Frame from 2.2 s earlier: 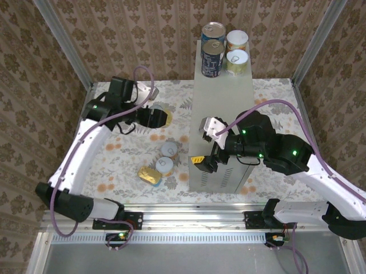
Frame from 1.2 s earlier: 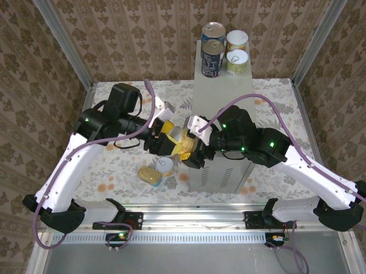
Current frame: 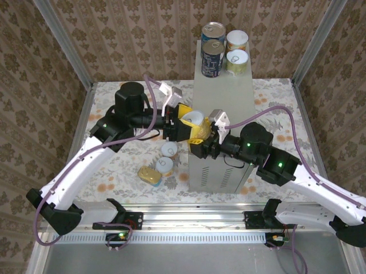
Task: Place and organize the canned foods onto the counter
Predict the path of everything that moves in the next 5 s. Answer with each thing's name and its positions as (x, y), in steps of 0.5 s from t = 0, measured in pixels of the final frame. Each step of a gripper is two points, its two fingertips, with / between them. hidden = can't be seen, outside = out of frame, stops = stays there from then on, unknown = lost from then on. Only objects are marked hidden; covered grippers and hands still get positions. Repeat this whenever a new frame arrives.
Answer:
yellow-label can with white lid: (196, 125) (200, 116) (203, 104) (211, 99) (211, 99) (211, 99) (211, 99) (210, 94) (211, 84) stops
robot's left gripper: (197, 117)/(200, 129) (199, 108)/(208, 120) (201, 94)/(212, 107) (209, 90)/(221, 103) (208, 89)/(221, 105) (200, 94)/(215, 113) (203, 95)/(216, 110) (205, 91)/(218, 104) (206, 81)/(219, 93) stops
robot's right gripper: (188, 137)/(199, 123) (194, 129)/(214, 113) (225, 116)/(251, 104) (236, 116)/(264, 105) (237, 116)/(265, 105) (234, 116)/(261, 105) (234, 116)/(261, 105) (236, 116)/(263, 105) stops

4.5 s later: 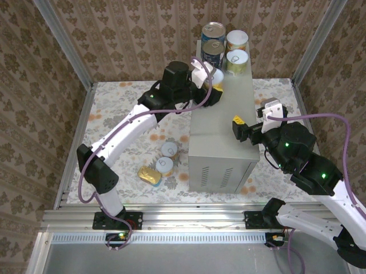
robot's left gripper: (208, 80)/(221, 91) (207, 79)/(222, 92) (184, 85)/(202, 99) (180, 80)/(199, 93) (175, 76)/(195, 86) (178, 73)/(198, 83) (179, 73)/(198, 83) (179, 73)/(198, 83) (177, 74)/(196, 84) (152, 97)/(173, 106) (154, 138)/(173, 145)
robot's right gripper: (237, 116)/(265, 106) (238, 116)/(266, 106) (234, 115)/(261, 105) (235, 110)/(263, 103) (236, 109)/(264, 103) (237, 108)/(264, 103) (237, 108)/(264, 104) (237, 109)/(264, 105) (236, 110)/(262, 105) (234, 118)/(258, 105) (219, 141)/(232, 118)

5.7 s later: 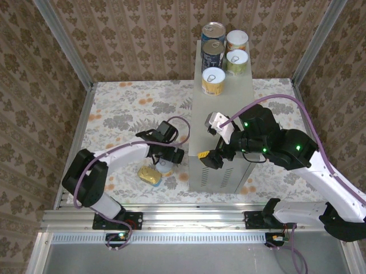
can with orange fruit label: hidden hidden (160, 130) (166, 128) (173, 132) (182, 143) (187, 145) (190, 143) (206, 138) (222, 132) (233, 123)
robot's left gripper: (160, 150)/(178, 156) (162, 148)/(175, 153) (150, 127)/(164, 133) (157, 122)/(168, 131) (164, 125)/(170, 140) (177, 138)/(179, 154) (183, 140)/(183, 158) (187, 135)/(188, 154) (194, 117)/(195, 148) (190, 112)/(193, 141) (185, 110)/(190, 137)
robot's right gripper: (199, 154)/(210, 129) (200, 153)/(211, 128) (202, 148)/(215, 124) (205, 139)/(222, 117) (209, 142)/(226, 118) (193, 155)/(200, 125) (183, 160)/(187, 131) (188, 155)/(193, 133) (215, 139)/(227, 123) (221, 138)/(238, 121) (223, 138)/(243, 120)

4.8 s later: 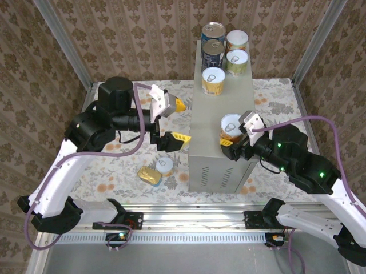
can with orange fruit label: (232, 128) (236, 115) (241, 101) (241, 86) (240, 81) stops
robot's left gripper: (186, 110)/(190, 138) (183, 110)/(188, 137) (180, 107)/(189, 131) (177, 107)/(188, 130) (174, 105)/(186, 127) stops
robot's right gripper: (222, 138)/(239, 121) (227, 136)/(243, 122) (231, 111)/(249, 103) (234, 93)/(253, 87) (230, 87)/(250, 81) (234, 94)/(256, 88) (237, 92)/(255, 86) (235, 90)/(252, 85) (235, 89)/(250, 84) stops

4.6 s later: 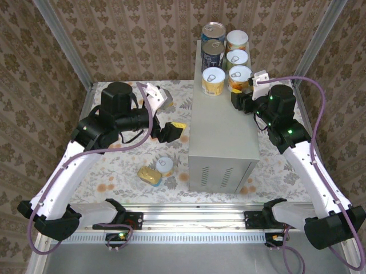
robot's left gripper: (173, 104)/(185, 126) (173, 104)/(185, 126) (173, 104)/(185, 125) (171, 101)/(185, 120) (165, 106)/(181, 120) (161, 107)/(178, 120) (159, 107)/(177, 119) (159, 107)/(176, 119) (159, 107)/(176, 119) (159, 107)/(176, 119) (165, 103)/(181, 114)
robot's right gripper: (234, 90)/(249, 84) (234, 90)/(249, 84) (232, 91)/(251, 84) (249, 95)/(274, 92) (262, 98)/(287, 101) (259, 88)/(282, 91) (255, 85)/(277, 88) (253, 84)/(275, 87) (252, 83)/(274, 85) (253, 84)/(276, 86) (253, 93)/(277, 92)

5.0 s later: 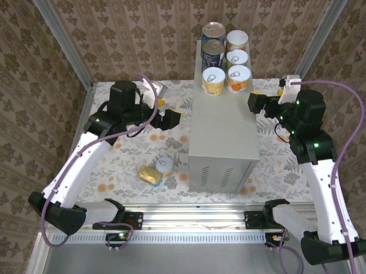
robot's left gripper: (165, 103)/(181, 114) (185, 94)/(200, 107) (194, 90)/(211, 100) (194, 87)/(212, 94) (194, 86)/(212, 93) (184, 89)/(203, 96) (149, 116)/(171, 122) (141, 161)/(163, 159) (154, 165)/(175, 165) (157, 164)/(174, 166) (158, 162)/(172, 164)
robot's right gripper: (253, 93)/(277, 92) (251, 107)/(276, 103) (251, 111)/(276, 106) (250, 113)/(275, 108) (250, 113)/(274, 108) (248, 112)/(272, 106) (220, 124)/(239, 105) (198, 147)/(211, 120) (202, 151)/(215, 124) (202, 150)/(216, 124) (203, 148)/(218, 123)

